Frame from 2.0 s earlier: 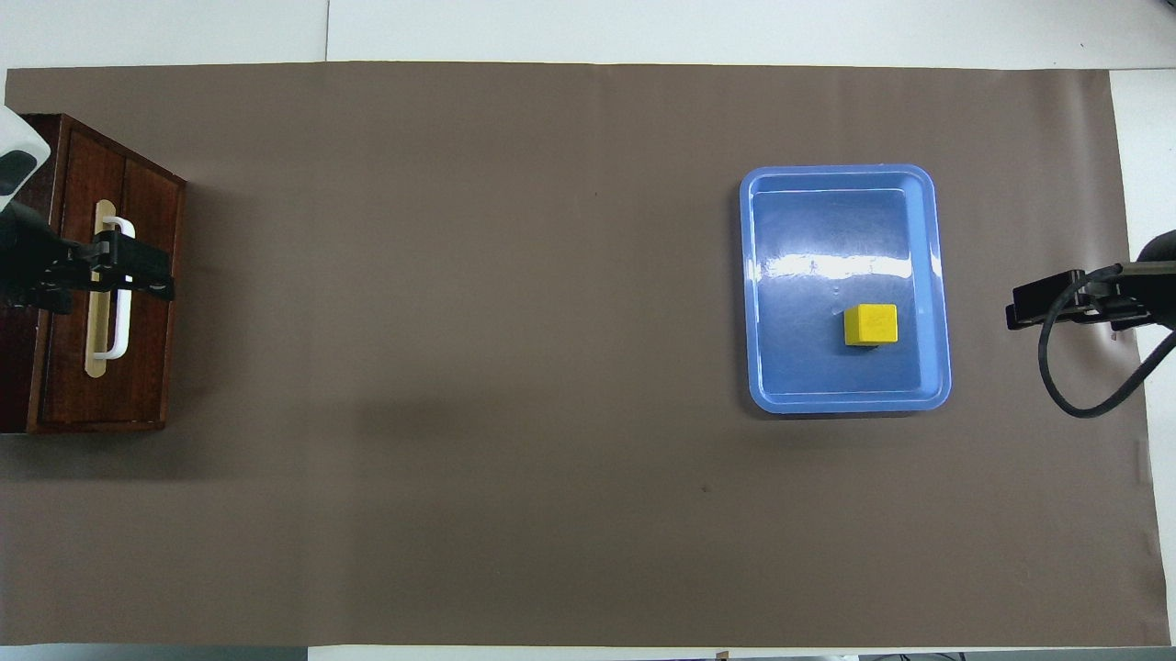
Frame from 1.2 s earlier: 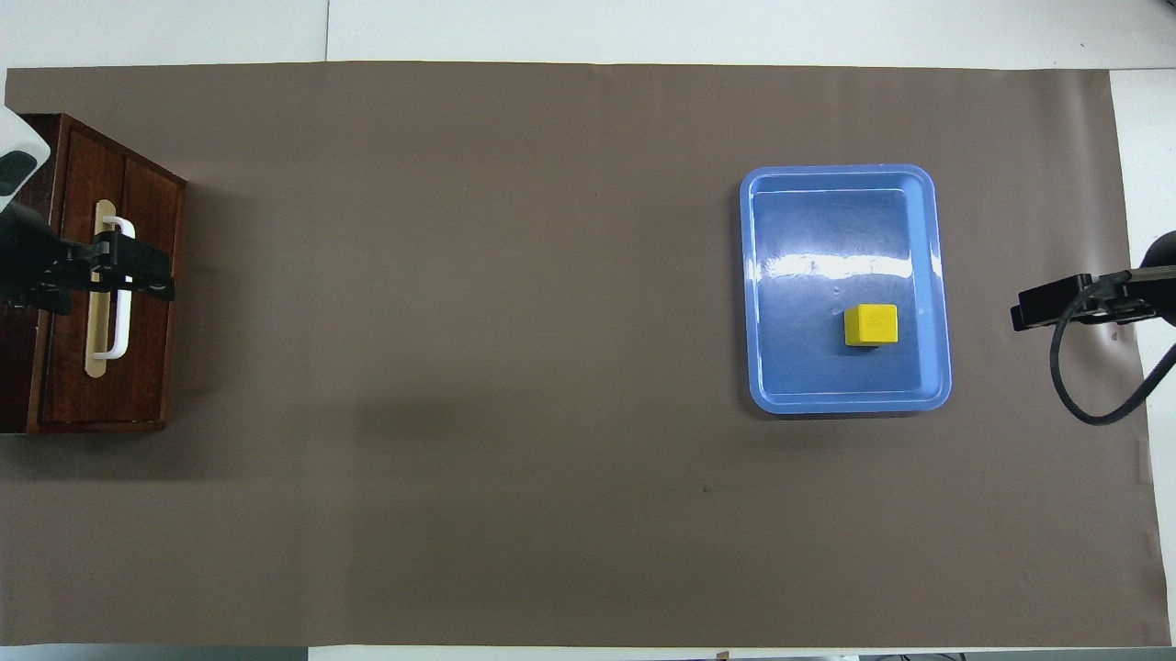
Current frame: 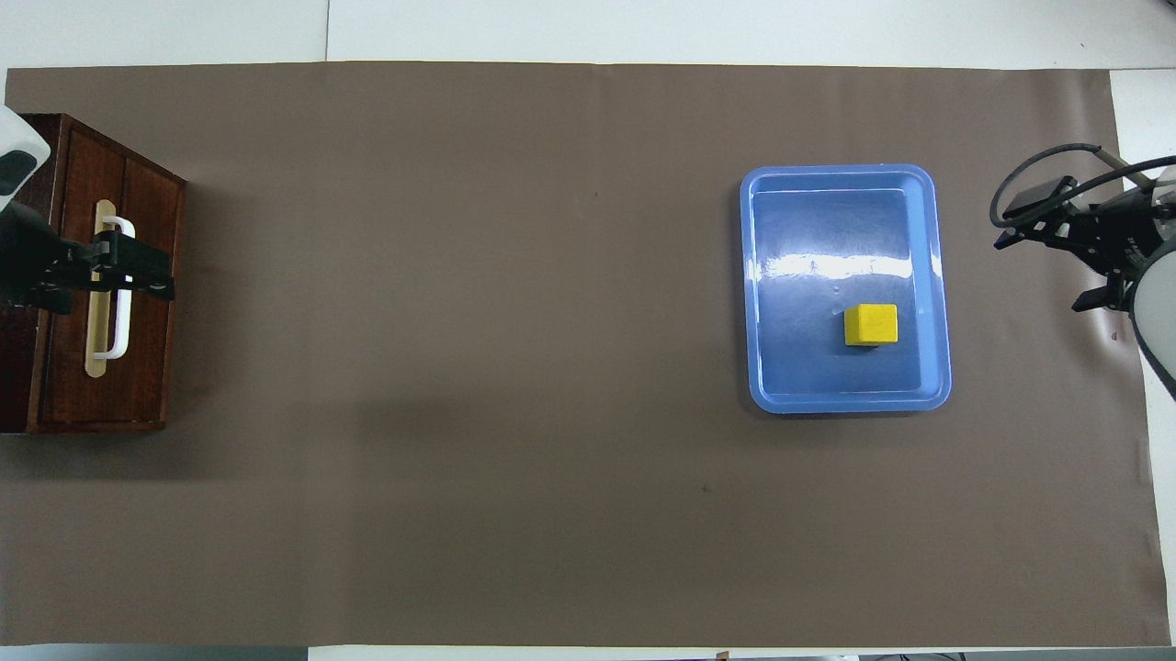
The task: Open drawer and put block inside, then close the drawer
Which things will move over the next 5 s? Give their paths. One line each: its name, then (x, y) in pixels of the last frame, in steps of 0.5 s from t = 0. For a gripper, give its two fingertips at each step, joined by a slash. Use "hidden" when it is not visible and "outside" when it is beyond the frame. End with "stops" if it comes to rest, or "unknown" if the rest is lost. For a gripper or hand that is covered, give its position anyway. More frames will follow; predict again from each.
yellow block: (871, 325) (871, 325) (871, 325) (871, 325) (871, 325) (871, 325) (871, 325) (871, 325) (871, 325) (870, 324) (870, 296)
wooden drawer with white handle: (26, 281) (26, 281) (26, 281) (26, 281) (26, 281) (26, 281) (26, 281) (26, 281) (26, 281) (34, 281) (68, 279)
robot's left gripper: (166, 288)/(68, 301) (166, 288)/(68, 301) (168, 288)/(71, 300) (167, 264)/(67, 271) (193, 278)/(98, 271) (191, 283)/(102, 272) (198, 286)/(113, 276) (199, 287)/(115, 276) (193, 286)/(108, 273) (216, 278)/(133, 271) (260, 272)/(179, 267)
robot's right gripper: (1067, 294)/(998, 233) (979, 282)/(947, 205) (948, 268)/(945, 190) (925, 301)/(917, 230) (906, 330)/(895, 264) (892, 350)/(881, 286) (883, 352)/(876, 290) (882, 356)/(875, 294) (879, 357)/(872, 299) (872, 348)/(867, 311) (875, 317)/(870, 279)

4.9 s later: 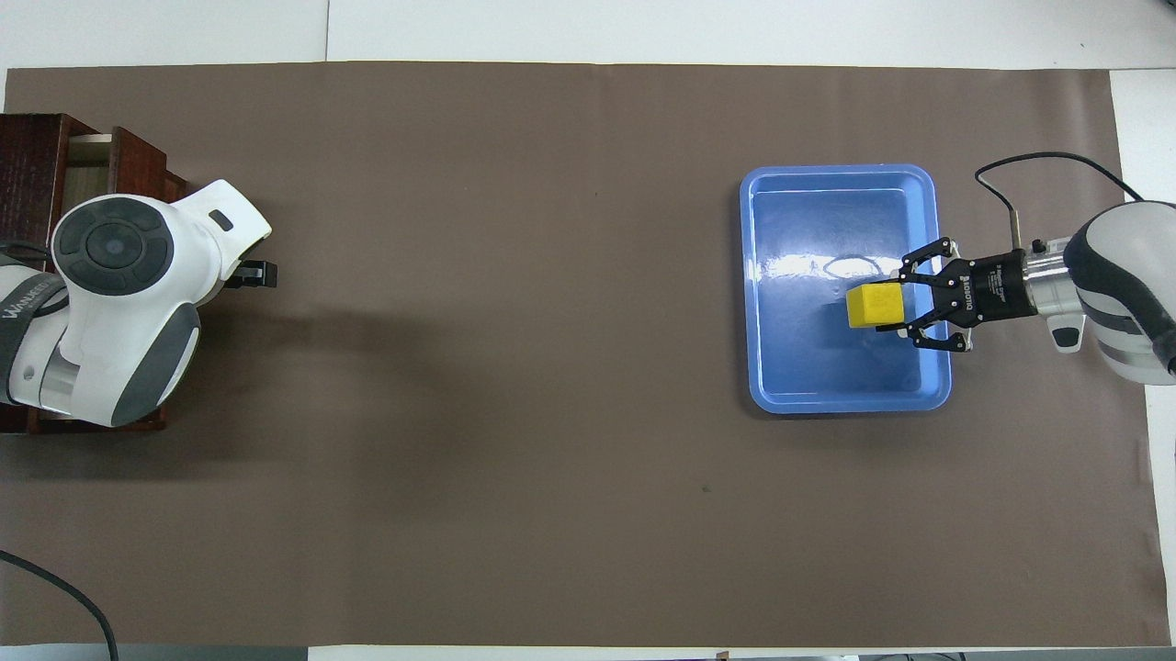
yellow block: (875, 305) (849, 259) (719, 266) (634, 289) (615, 284) (612, 281) (612, 281) (612, 281) (612, 281) (593, 289) (590, 290)
wooden drawer with white handle: (62, 279) (93, 277) (96, 277) (96, 277) (96, 277) (121, 276) (131, 275) stops
robot's left gripper: (249, 273)/(167, 268) (303, 271)/(223, 266) (306, 268)/(225, 265) (278, 258)/(197, 256) (287, 259)/(209, 256) (317, 261)/(239, 256) (324, 261)/(247, 257) (314, 231)/(229, 245) (392, 193)/(352, 265) (503, 225)/(489, 307) (534, 245)/(530, 327)
robot's right gripper: (876, 327)/(871, 289) (847, 281)/(841, 237) (733, 292)/(726, 247) (635, 313)/(629, 268) (622, 310)/(618, 264) (622, 308)/(619, 263) (622, 308)/(619, 263) (622, 308)/(619, 263) (613, 314)/(609, 269) (600, 317)/(597, 272) (601, 317)/(597, 272)

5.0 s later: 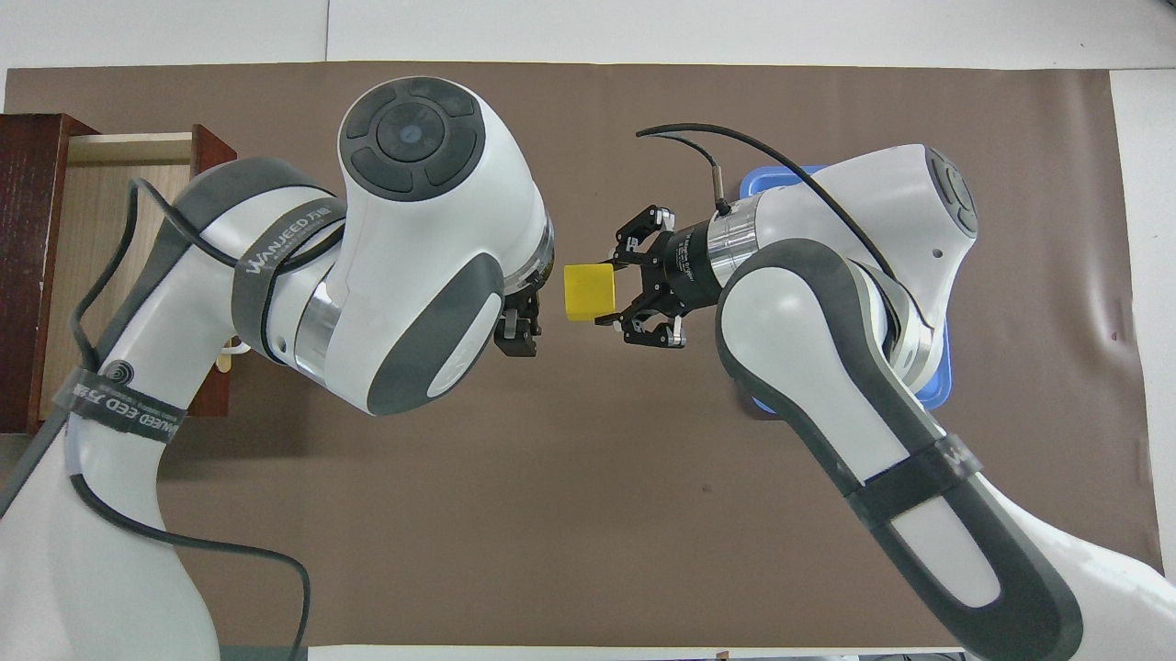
yellow block: (590, 290) (590, 290) (589, 290) (584, 290) (520, 277) (285, 217) (149, 210) (114, 233) (153, 274) (154, 286) (154, 286)
robot's left gripper: (538, 248)/(535, 330) (573, 269)/(569, 349) (577, 270)/(576, 327) (574, 272)/(574, 318) (530, 261)/(529, 309) (267, 188)/(262, 244) (128, 188)/(120, 240) (107, 208)/(99, 255) (149, 248)/(140, 291) (150, 262)/(141, 306) (146, 203)/(140, 285)
robot's right gripper: (601, 317)/(597, 272) (601, 317)/(597, 272) (599, 320)/(596, 275) (597, 320)/(594, 274) (618, 322)/(615, 245) (767, 297)/(756, 216) (967, 314)/(923, 241) (1102, 340)/(1020, 299) (1154, 336)/(1055, 323) (1173, 331)/(1069, 329) (1150, 343)/(1047, 347)

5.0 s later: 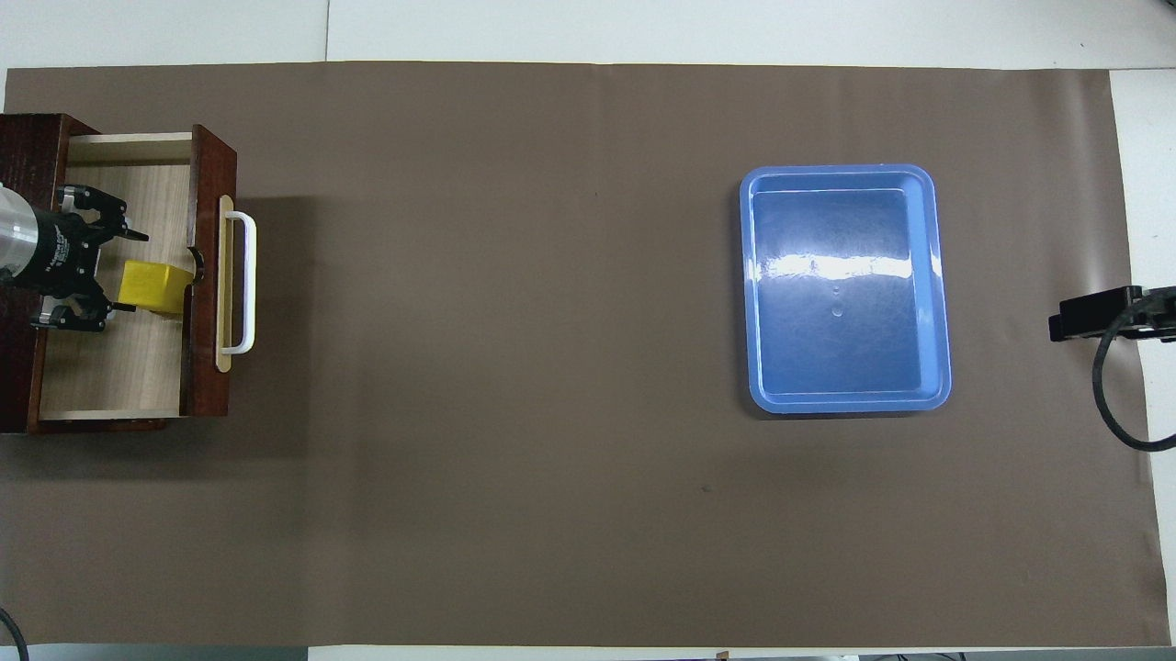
yellow block: (154, 286) (154, 286) (154, 286) (123, 286) hidden hidden hidden hidden hidden hidden hidden
wooden drawer with white handle: (132, 275) (132, 275) (132, 275) (107, 279) (60, 280) (30, 281) stops
robot's left gripper: (140, 204)/(134, 286) (225, 229)/(218, 306) (222, 240)/(215, 315) (182, 237)/(176, 312) (109, 237)/(104, 312) (77, 238)/(73, 314) (56, 233)/(39, 313) (100, 293)/(11, 350) (154, 317)/(53, 332) (152, 313)/(52, 323) (146, 307)/(46, 315)

